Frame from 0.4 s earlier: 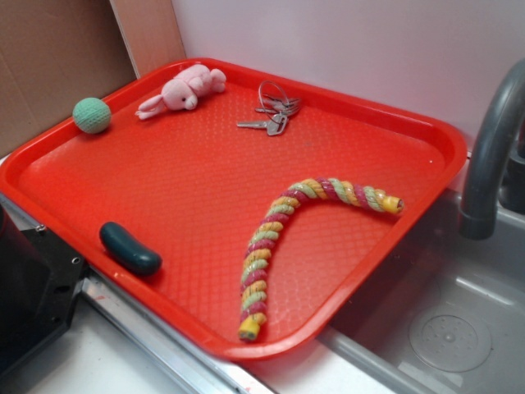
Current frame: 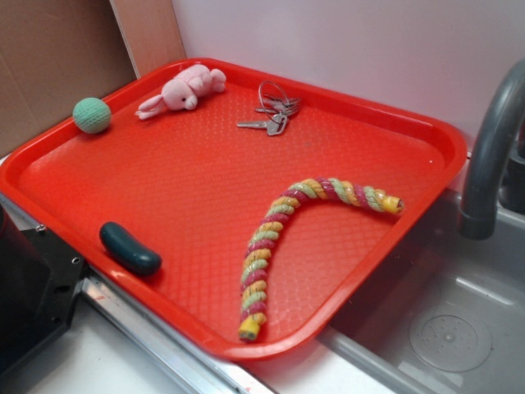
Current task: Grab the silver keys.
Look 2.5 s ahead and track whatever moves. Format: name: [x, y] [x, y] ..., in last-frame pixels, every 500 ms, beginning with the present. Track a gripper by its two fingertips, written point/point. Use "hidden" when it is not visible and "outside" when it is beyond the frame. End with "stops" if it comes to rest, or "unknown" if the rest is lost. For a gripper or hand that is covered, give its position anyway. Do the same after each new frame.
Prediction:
robot's right gripper: outside [126, 40]/[175, 35] [169, 65]/[216, 53] [212, 80]/[260, 69] [264, 106]/[308, 103] [269, 110]/[287, 109]

